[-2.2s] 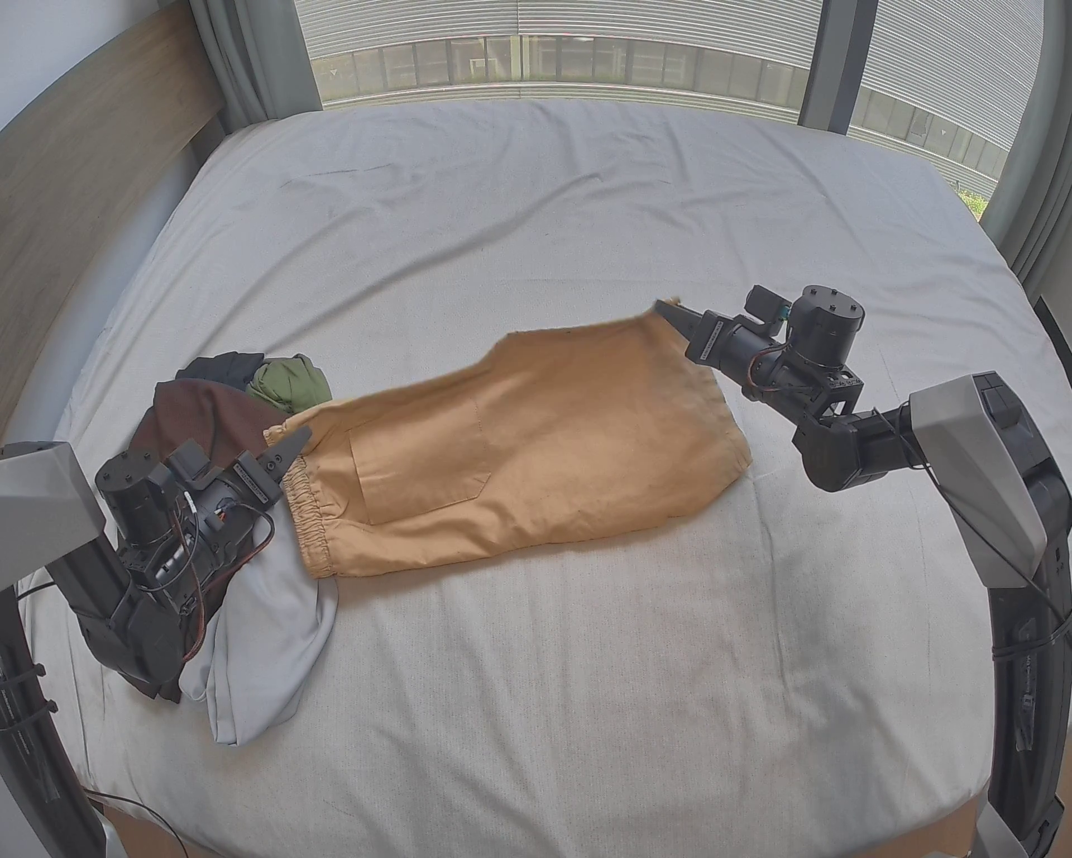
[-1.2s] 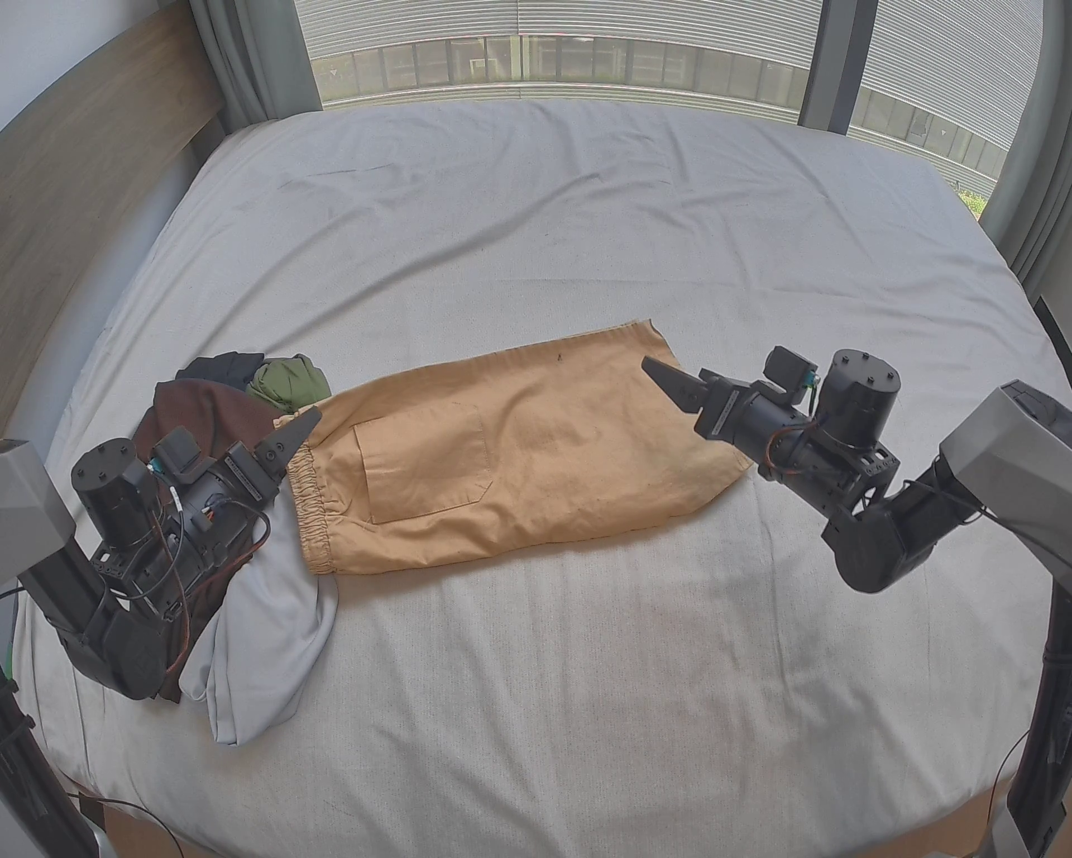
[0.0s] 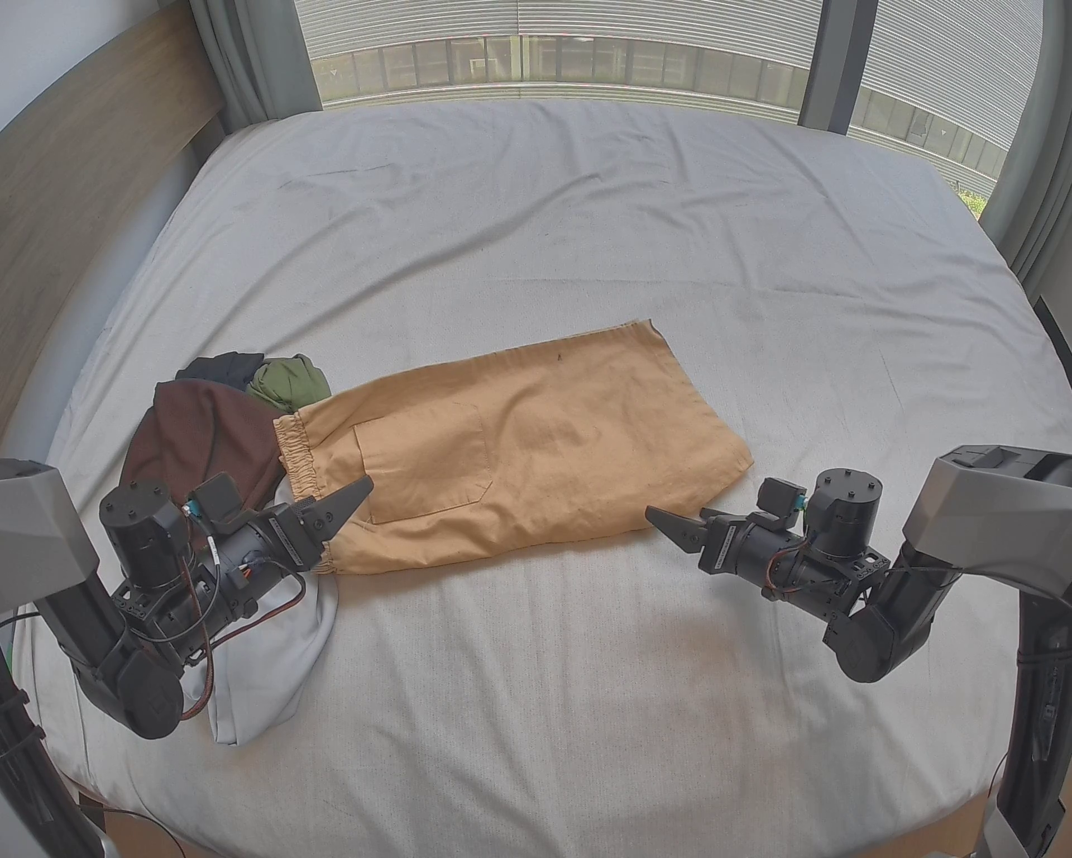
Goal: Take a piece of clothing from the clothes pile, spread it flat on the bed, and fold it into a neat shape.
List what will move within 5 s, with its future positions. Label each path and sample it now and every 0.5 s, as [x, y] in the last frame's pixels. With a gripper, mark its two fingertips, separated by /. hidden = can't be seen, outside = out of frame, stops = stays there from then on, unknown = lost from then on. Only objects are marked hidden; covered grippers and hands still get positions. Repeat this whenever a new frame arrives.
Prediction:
tan shorts: [516, 452] [516, 452] [516, 452] [516, 453] [516, 454] [523, 461] [558, 493] [603, 538] stops
robot's left gripper: [313, 499]/[367, 482] [310, 497]/[364, 479] [310, 496]/[363, 479] [306, 494]/[359, 476] [303, 495]/[356, 476] [301, 492]/[353, 472] [299, 491]/[351, 471] [301, 494]/[353, 475] [308, 502]/[361, 484] [314, 516]/[368, 498] [330, 557]/[384, 541]
robot's right gripper: [651, 505]/[705, 506] [643, 514]/[697, 515] [607, 503]/[660, 507] [589, 476]/[641, 487] [612, 476]/[628, 480] [627, 486]/[630, 487] [665, 539]/[668, 539] [718, 574]/[721, 573] [701, 589]/[724, 586] [645, 696]/[706, 672] [573, 728]/[633, 686]

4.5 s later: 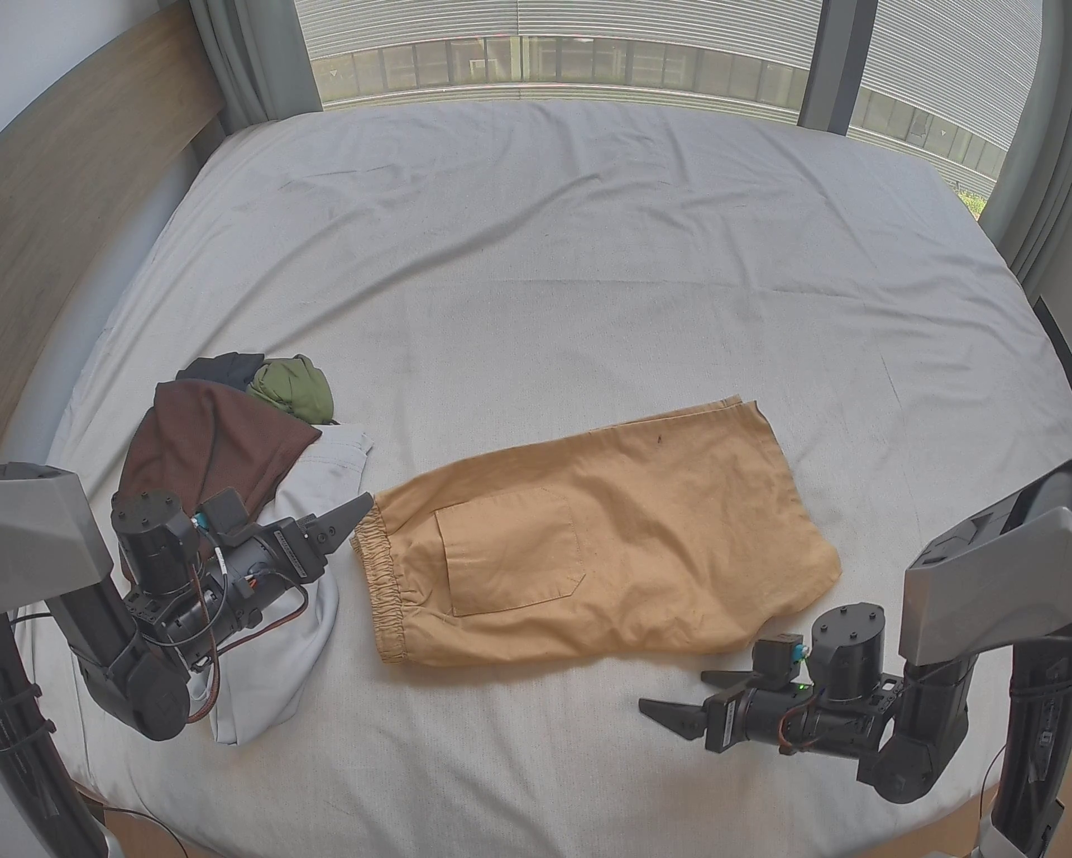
tan shorts: [605, 543] [605, 543] [605, 543] [605, 543] [605, 543] [583, 538] [557, 532] [536, 528] [519, 526] [502, 523] [521, 525]
robot's left gripper: [314, 516]/[368, 498] [330, 557]/[384, 541] [356, 597]/[411, 582] [392, 615]/[444, 593] [405, 589]/[451, 554] [420, 568]/[427, 563] [375, 533]/[382, 528] [323, 503]/[327, 498] [296, 492]/[300, 487] [299, 492]/[303, 487] [363, 498]/[368, 494]
robot's right gripper: [645, 696]/[706, 672] [573, 728]/[633, 686] [578, 617]/[633, 572] [614, 565]/[666, 528] [619, 565]/[670, 528] [625, 559]/[676, 524] [626, 565]/[677, 530] [624, 571]/[675, 536] stops

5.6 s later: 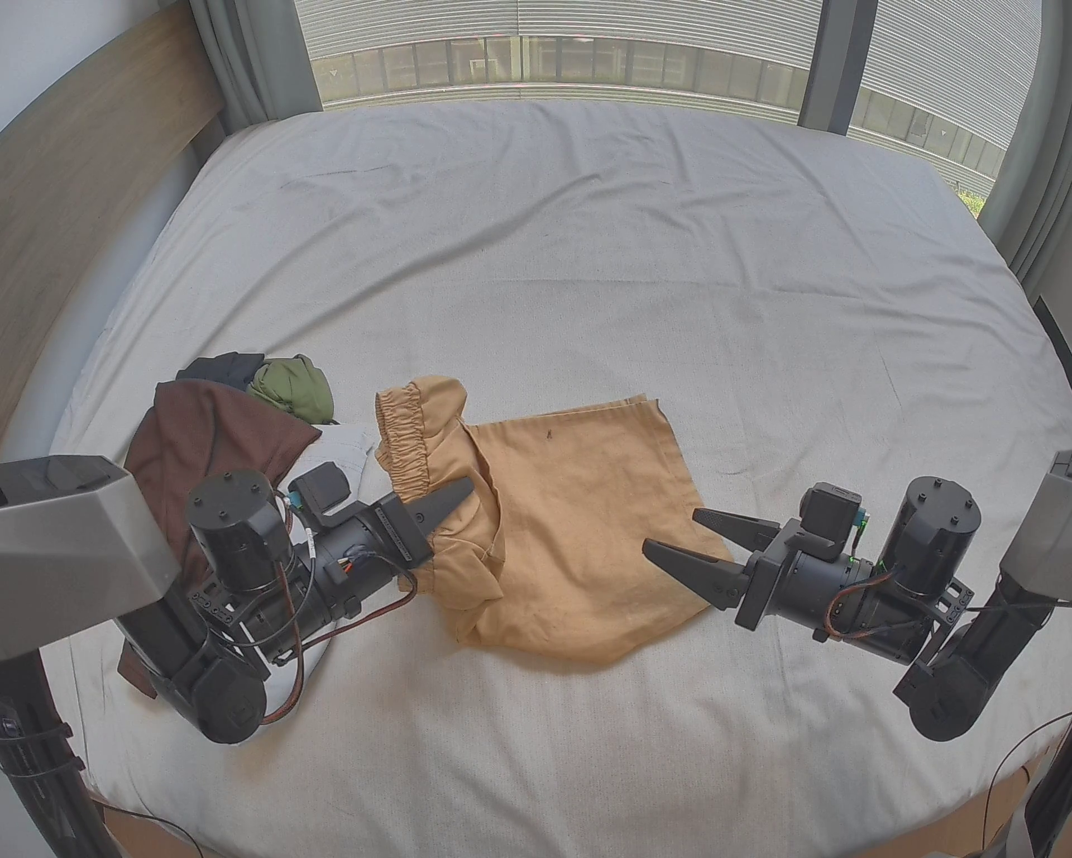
tan shorts: [554, 528] [565, 525] [575, 522] [585, 522] [590, 524] [591, 525] stops
robot's left gripper: [461, 487]/[468, 484] [494, 481]/[501, 477] [535, 478]/[542, 475] [576, 482]/[583, 478] [597, 491]/[604, 487] [604, 497]/[611, 494] [582, 509]/[629, 488] [538, 519]/[592, 495] [423, 523]/[477, 512] [356, 551]/[411, 581] [344, 562]/[399, 594]
robot's right gripper: [649, 539]/[698, 509] [660, 522]/[709, 495] [665, 511]/[714, 486] [670, 505]/[718, 482] [676, 498]/[725, 476] [677, 497]/[725, 476] [680, 492]/[728, 472] [682, 494]/[730, 474] [680, 509]/[729, 489] [692, 556]/[744, 541] [702, 576]/[754, 565]

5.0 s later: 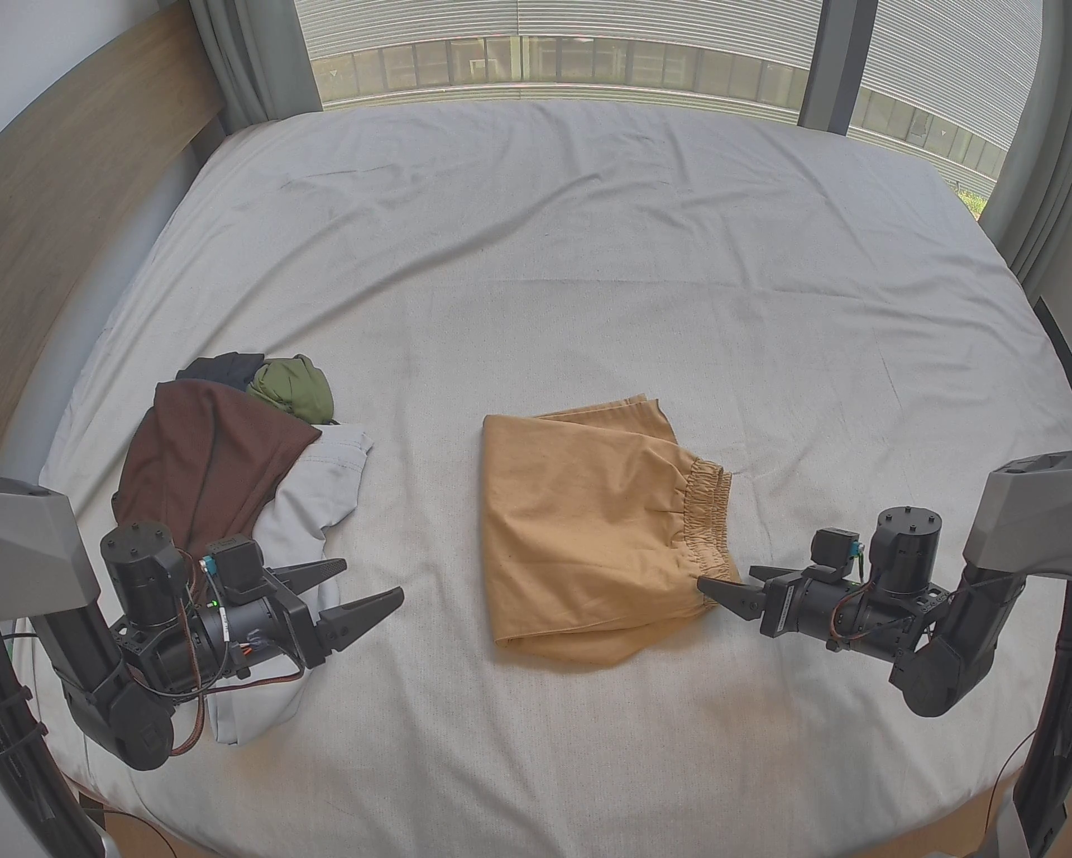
tan shorts: [596, 531] [596, 531] [597, 530] [597, 525] [592, 506] [594, 477] [595, 428] [592, 369] [591, 332] [594, 329] [596, 325]
robot's left gripper: [344, 562]/[399, 594] [343, 562]/[397, 593] [336, 560]/[390, 589] [336, 560]/[390, 590] [326, 555]/[381, 588] [322, 554]/[378, 588] [323, 562]/[379, 596] [324, 566]/[380, 601] [325, 569]/[380, 604] stops
robot's right gripper: [702, 576]/[754, 565] [676, 570]/[727, 565] [650, 565]/[700, 564] [666, 559]/[678, 559] [645, 506]/[657, 504] [642, 441]/[653, 440] [634, 367]/[646, 370] [627, 297]/[639, 302] [620, 252]/[632, 258] [613, 220]/[625, 227] [628, 271]/[639, 276]

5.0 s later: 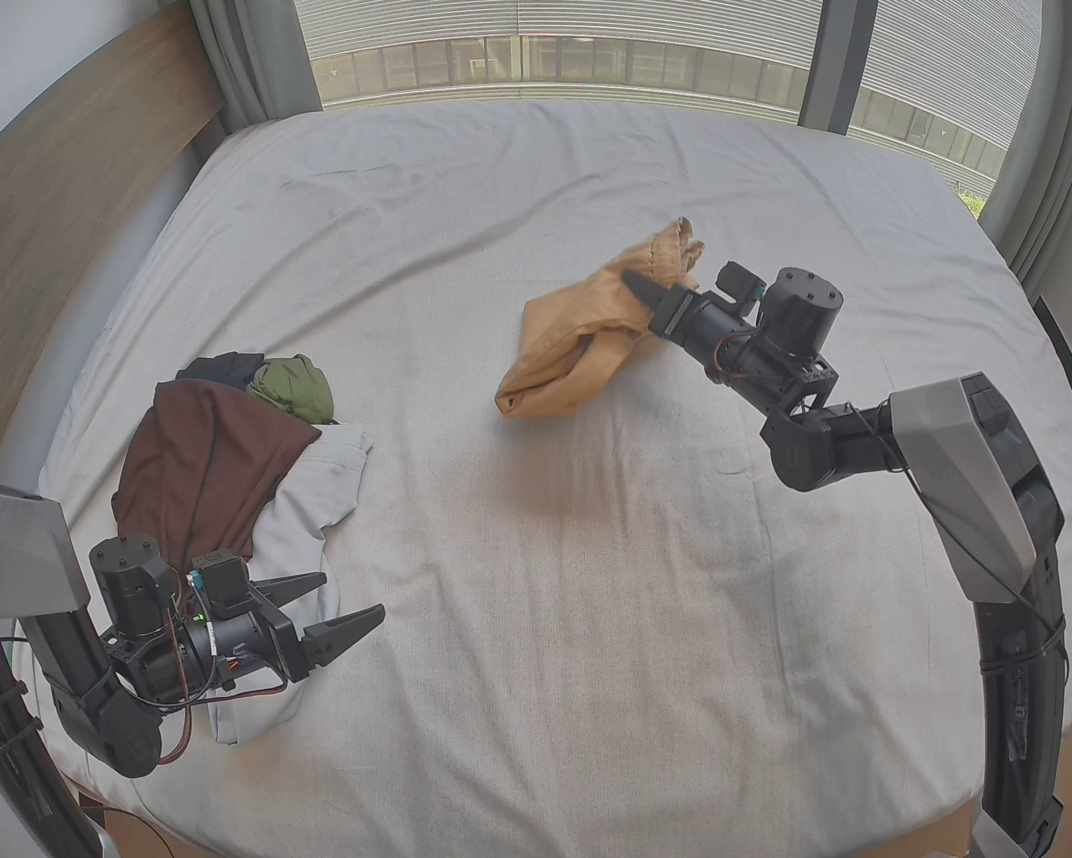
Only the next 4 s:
tan shorts: [596, 325] [605, 382] [615, 392] stops
robot's left gripper: [325, 576]/[380, 610] [325, 578]/[380, 612] [326, 582]/[382, 616] [327, 580]/[382, 614] [329, 575]/[382, 615] [332, 562]/[376, 621] [270, 507]/[317, 577] [164, 518]/[213, 568] [109, 662]/[163, 730]
robot's right gripper: [628, 271]/[639, 276] [652, 380]/[663, 383] [643, 399]/[685, 408] [631, 485]/[687, 474] [619, 569]/[678, 529] [659, 510]/[719, 467] [841, 435]/[893, 402] [982, 593]/[1028, 546] [1014, 678]/[1063, 633]

